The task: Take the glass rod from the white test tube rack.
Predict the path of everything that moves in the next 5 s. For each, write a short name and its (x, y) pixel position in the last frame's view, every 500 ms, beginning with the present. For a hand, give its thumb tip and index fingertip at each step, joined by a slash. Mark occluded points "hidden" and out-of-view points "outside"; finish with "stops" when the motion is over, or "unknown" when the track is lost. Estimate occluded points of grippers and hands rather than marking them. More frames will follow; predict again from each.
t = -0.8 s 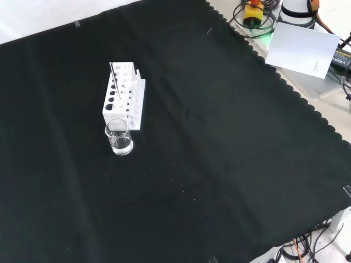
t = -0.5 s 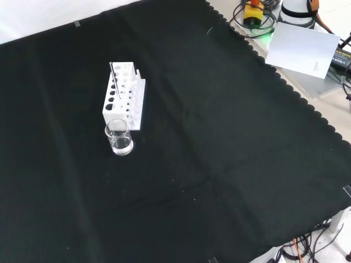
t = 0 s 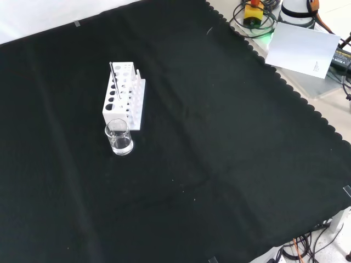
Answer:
white robot hand: outside outside outside (147, 3)/(100, 0) (139, 15)/(93, 5) (132, 20)/(88, 10) (132, 35)/(91, 28) (133, 49)/(95, 46) (131, 59)/(94, 57) (127, 66)/(90, 65) (118, 65)/(82, 63)

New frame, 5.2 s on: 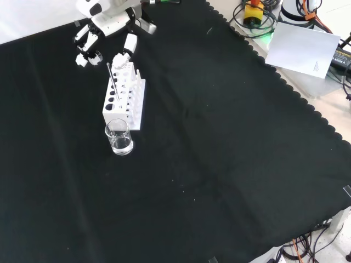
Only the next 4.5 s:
glass rod: (116, 88) (116, 88) (116, 88) (116, 88) (116, 88) (116, 88) (116, 88) (116, 85) (118, 75) (118, 66)
white robot hand: (117, 65)/(82, 63) (120, 66)/(88, 66) (122, 68)/(96, 68) (122, 68)/(100, 70) (122, 70)/(103, 72) (120, 71)/(102, 74) (116, 73)/(107, 75) (117, 68)/(109, 69) (123, 53)/(114, 52) (125, 39)/(115, 39)

